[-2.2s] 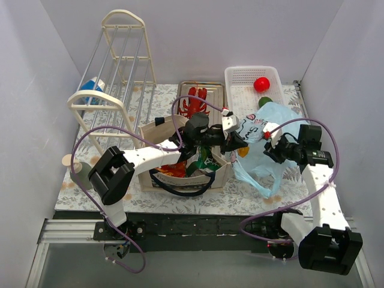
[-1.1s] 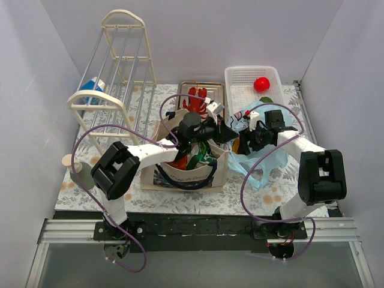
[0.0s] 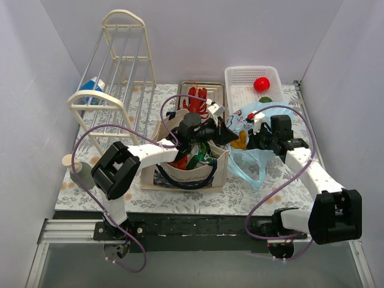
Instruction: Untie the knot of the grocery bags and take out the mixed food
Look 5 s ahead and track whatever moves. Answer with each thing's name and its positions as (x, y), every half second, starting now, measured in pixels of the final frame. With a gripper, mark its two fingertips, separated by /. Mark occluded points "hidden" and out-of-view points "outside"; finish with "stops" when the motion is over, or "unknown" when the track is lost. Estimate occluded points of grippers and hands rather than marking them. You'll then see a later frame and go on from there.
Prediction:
light blue plastic bag: (260, 143) (264, 142) (263, 142) (263, 143) (263, 143) (266, 144) (269, 146) (285, 154) (304, 162) (319, 164) (321, 162)
orange ginger-shaped toy food: (240, 141) (246, 141) (246, 144) (247, 147) (250, 150) (252, 154) (253, 158) (251, 140) (249, 120) (246, 122) (244, 119)
green chip bag: (200, 157) (200, 157) (202, 158) (202, 160) (203, 160) (203, 162) stops
red Doritos bag: (176, 155) (176, 155) (172, 158) (170, 160) stops
robot's left gripper: (238, 137)/(239, 138) (238, 138)/(238, 138) (245, 122)/(250, 134) (256, 125)/(257, 133) (248, 136)/(247, 148) (250, 145)/(249, 151) (251, 156)/(250, 159) (254, 126)/(254, 128) (241, 110)/(242, 111) (239, 111)/(239, 113) (237, 110)/(238, 112)
robot's right gripper: (247, 146)/(247, 146) (257, 146)/(257, 146) (259, 148)/(259, 148) (260, 145)/(260, 145) (262, 145)/(262, 145) (262, 146)/(262, 146) (269, 150)/(269, 150) (298, 162)/(298, 162) (276, 133)/(290, 118) (254, 127)/(260, 120) (244, 124)/(245, 123)

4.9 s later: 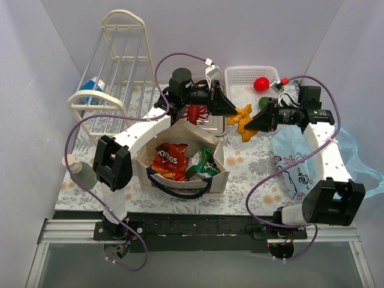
orange ginger-shaped toy food: (244, 122) (247, 103) (250, 86) (241, 85) (233, 84) (242, 85) (240, 99) (243, 101) stops
robot's left gripper: (237, 111)/(238, 112) (220, 85)/(230, 93) (187, 68)/(199, 75) (172, 72)/(187, 81) (170, 68)/(186, 76) (170, 69)/(185, 77) (176, 71)/(192, 81) (178, 71)/(194, 81) (178, 77)/(194, 90) (175, 103)/(186, 121) (184, 129)/(184, 129)
robot's right gripper: (244, 125)/(245, 123) (244, 111)/(244, 111) (252, 91)/(254, 90) (234, 94)/(235, 94) (227, 92)/(228, 93) (246, 91)/(247, 91) (239, 100)/(245, 103) (242, 94)/(254, 98) (261, 86)/(279, 85) (236, 118)/(245, 105) (204, 154)/(201, 134)

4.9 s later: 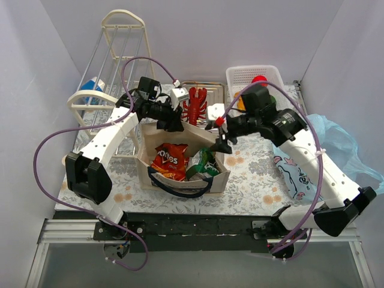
beige canvas tote bag: (183, 158) (203, 155) (223, 152) (235, 149) stops
green chip bag: (203, 164) (224, 158) (246, 151) (259, 147) (260, 145) (259, 137) (242, 118) (238, 112) (237, 111) (235, 100) (204, 42)
red Doritos bag: (170, 161) (190, 157) (210, 153) (223, 150) stops
small red snack packet: (179, 167) (199, 162) (219, 158) (231, 155) stops
robot's left gripper: (183, 127)/(184, 130) (193, 131)/(194, 131) (226, 129)/(226, 130) (215, 108)/(223, 116) (204, 105)/(213, 116) (203, 106)/(211, 117) (212, 99)/(217, 112) (216, 105)/(218, 114) (218, 105)/(219, 112) (219, 106)/(219, 106) (185, 43)/(185, 45)
robot's right gripper: (206, 149)/(205, 129) (222, 170)/(215, 153) (266, 141)/(265, 123) (257, 154)/(251, 137) (257, 150)/(253, 134) (254, 117)/(254, 117) (245, 108)/(245, 108) (239, 102)/(239, 102) (236, 102)/(236, 102) (239, 104)/(245, 82) (262, 65)/(288, 50)

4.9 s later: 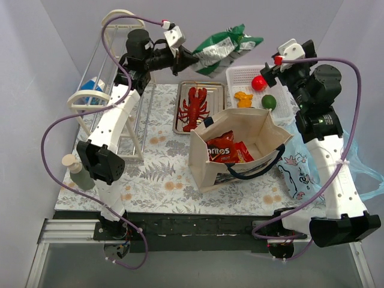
green chip bag: (226, 50) (144, 19) (110, 20) (112, 32) (114, 34) stops
red Doritos bag: (221, 149) (221, 149) (221, 149) (221, 149) (221, 149) (221, 149) (221, 149) (221, 149) (223, 149) (229, 135) (236, 107)
cream wire rack: (116, 87) (116, 87) (118, 87) (120, 87) (123, 87) stops
robot's left gripper: (199, 58)/(199, 59) (116, 12)/(117, 13) (88, 24)/(88, 25) (94, 36)/(94, 37) (96, 37)/(97, 38) (94, 28)/(102, 44) (85, 32)/(98, 53) outside/(77, 15) (175, 11)/(196, 35) (198, 48)/(214, 67) (206, 55)/(219, 73)
robot's right gripper: (266, 62)/(292, 45) (250, 79)/(273, 67) (245, 79)/(266, 69) (244, 85)/(265, 75) (245, 88)/(264, 78) (244, 89)/(264, 79) (243, 90)/(263, 79) (233, 107)/(239, 94) (229, 145)/(234, 131) (225, 133)/(225, 133) (249, 75)/(249, 75)

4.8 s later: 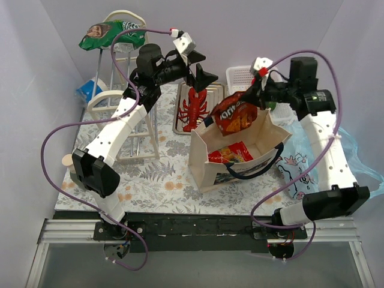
red Doritos bag: (234, 114) (240, 94) (241, 81) (231, 67) (182, 43) (129, 40) (130, 42) (138, 47) (123, 59) (117, 66) (113, 68)
robot's left gripper: (205, 57)/(218, 76) (208, 49)/(220, 67) (224, 69)/(229, 80) (229, 61)/(229, 62) (178, 30)/(179, 30) (118, 50)/(118, 51) (119, 31)/(120, 31) (132, 45)/(132, 46) (112, 60)/(113, 60) (82, 73)/(101, 66) (58, 82)/(81, 70)
robot's right gripper: (238, 97)/(238, 97) (251, 62)/(251, 62) (247, 60)/(247, 60) (253, 57)/(266, 47) (273, 51)/(286, 49) (260, 53)/(272, 50) (255, 54)/(267, 51) (247, 57)/(259, 52) (242, 59)/(255, 54) (237, 60)/(249, 55) (235, 67)/(247, 61)

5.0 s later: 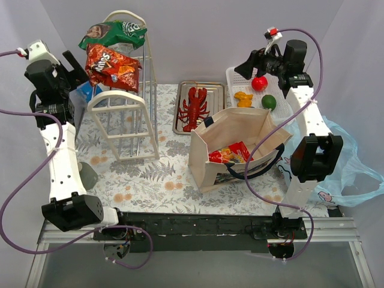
red Doritos bag: (113, 68) (119, 64) (119, 71) (118, 73) (118, 71) (113, 69) (108, 66) (104, 63) (103, 64) stops
robot's left gripper: (56, 80)/(80, 67) (78, 19)/(106, 22) (101, 49)/(125, 50) (77, 63)/(104, 59) (84, 70)/(103, 64) (93, 63)/(94, 62) (82, 49)/(83, 49) (78, 56)/(79, 56) (75, 65)/(87, 61) (45, 36)/(74, 34) (196, 64)/(206, 76)
robot's right gripper: (235, 68)/(247, 62) (238, 74)/(249, 69) (238, 79)/(249, 73) (237, 79)/(248, 73) (237, 80)/(248, 74) (237, 80)/(247, 74) (237, 80)/(247, 74) (236, 80)/(247, 74) (236, 82)/(247, 77) (238, 83)/(251, 75) (254, 85)/(274, 75)

